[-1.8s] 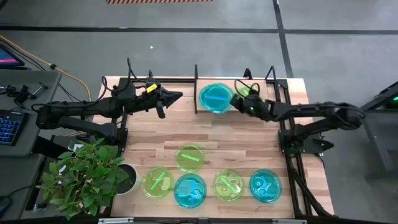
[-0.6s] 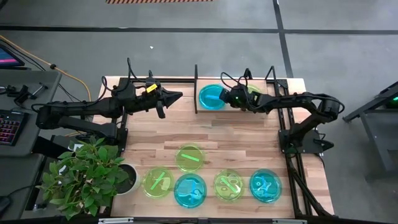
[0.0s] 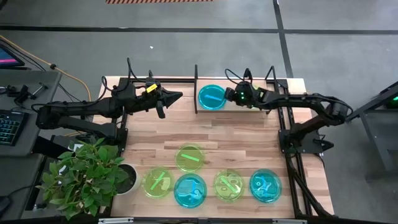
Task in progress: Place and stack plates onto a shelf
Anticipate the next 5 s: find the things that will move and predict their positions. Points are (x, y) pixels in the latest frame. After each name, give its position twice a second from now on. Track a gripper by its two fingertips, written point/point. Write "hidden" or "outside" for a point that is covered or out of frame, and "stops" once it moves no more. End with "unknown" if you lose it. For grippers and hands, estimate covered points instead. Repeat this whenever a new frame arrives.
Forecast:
green plastic plate: (190, 158) (190, 158) (190, 158) (190, 158) (190, 158) (192, 159) (197, 150) (197, 140) (198, 136) stops
robot's left gripper: (183, 93)/(183, 93) (183, 94)/(183, 94) (186, 97)/(186, 98) (175, 135)/(178, 138) (177, 145)/(181, 148) (181, 152)/(183, 153) (186, 141)/(187, 141) (185, 128)/(185, 128) (185, 127)/(185, 127) stops
robot's right gripper: (227, 96)/(232, 98) (226, 116)/(229, 113) (232, 115)/(235, 111) (235, 113)/(238, 110) (236, 114)/(239, 111) (236, 115)/(239, 111) (235, 115)/(238, 112) (220, 132)/(223, 131) (211, 132)/(215, 130) (211, 131)/(214, 130) (215, 131)/(215, 131)

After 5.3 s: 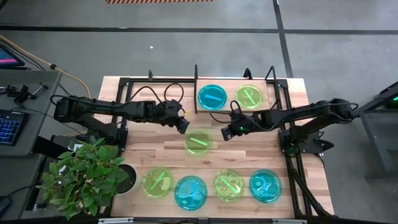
green plastic plate: (198, 142) (198, 142) (198, 142) (201, 142) (213, 141) (230, 120) (247, 100) (250, 96) stops
robot's left gripper: (186, 121)/(189, 123) (186, 122)/(188, 125) (179, 120)/(179, 120) (180, 122)/(180, 122) (178, 117)/(178, 117) (175, 110)/(175, 110) stops
robot's right gripper: (225, 130)/(225, 130) (216, 138)/(218, 137) (208, 141)/(214, 140) (211, 139)/(213, 139) (222, 134)/(222, 134) (244, 123)/(244, 123) (261, 104)/(261, 104) (260, 105)/(260, 105) (258, 102)/(260, 105) (257, 94)/(260, 98) (238, 107)/(242, 106)

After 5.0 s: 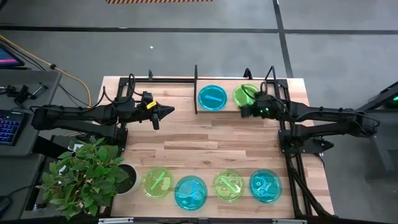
blue plastic plate: (191, 193) (191, 193) (191, 193) (191, 193) (191, 193) (191, 195) (189, 191) (190, 176) (199, 159) (207, 141) (212, 129)
robot's left gripper: (175, 108)/(175, 108) (176, 109)/(176, 109) (193, 155)/(193, 159) (192, 178)/(191, 184) (194, 173)/(194, 179) (191, 177)/(191, 183) (189, 180)/(189, 180) (194, 153)/(194, 153) (200, 126)/(200, 126) stops
robot's right gripper: (238, 107)/(242, 106) (235, 121)/(237, 118) (235, 121)/(238, 118) (236, 123)/(239, 120) (237, 125)/(240, 122) (237, 125)/(240, 122) (237, 124)/(240, 121) (237, 124)/(240, 121) (235, 124)/(238, 121) stops

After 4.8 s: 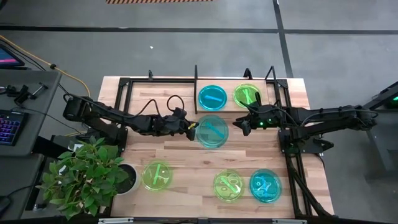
blue plastic plate: (212, 131) (212, 126) (216, 121) (219, 111) (214, 99) stops
robot's left gripper: (199, 124)/(199, 124) (199, 123)/(199, 123) (198, 124)/(198, 124) (207, 115)/(207, 115) (203, 107)/(203, 107) (203, 104)/(204, 103) (204, 105)/(206, 103) (208, 111)/(210, 108) (209, 106)/(211, 102) stops

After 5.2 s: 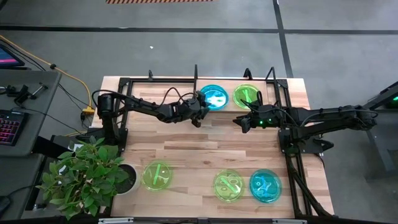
wooden shelf with black frame: (233, 94) (233, 94) (238, 95) (241, 95) stops
robot's left gripper: (210, 108)/(211, 104) (212, 107)/(212, 103) (214, 107)/(215, 103) (225, 118)/(227, 115) (218, 125)/(219, 126) (191, 115)/(193, 119) (191, 116)/(193, 120) (191, 116)/(193, 120) (191, 116)/(193, 120) (190, 113)/(192, 117) (190, 111)/(192, 114)
robot's right gripper: (233, 120)/(237, 118) (233, 120)/(237, 118) (234, 119)/(237, 117) (233, 119)/(237, 117) (232, 121)/(235, 120) (231, 135)/(232, 134) (247, 172)/(251, 169) (238, 176)/(242, 173) (239, 176)/(241, 174) (238, 171)/(238, 171) (245, 164)/(246, 164)

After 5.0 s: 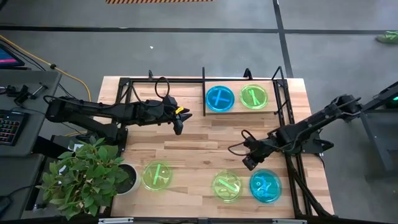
green plastic plate: (227, 186) (227, 186) (226, 187) (226, 188) (230, 190) (234, 155) (239, 116) (252, 99) stops
robot's right gripper: (245, 164)/(246, 164) (240, 177)/(243, 174) (235, 179)/(238, 177) (236, 178)/(236, 178) (239, 180)/(239, 180) (242, 156)/(242, 156) (251, 118)/(251, 118) (262, 103)/(262, 103) (263, 104)/(263, 104) (260, 105)/(263, 109) (257, 104)/(261, 107)

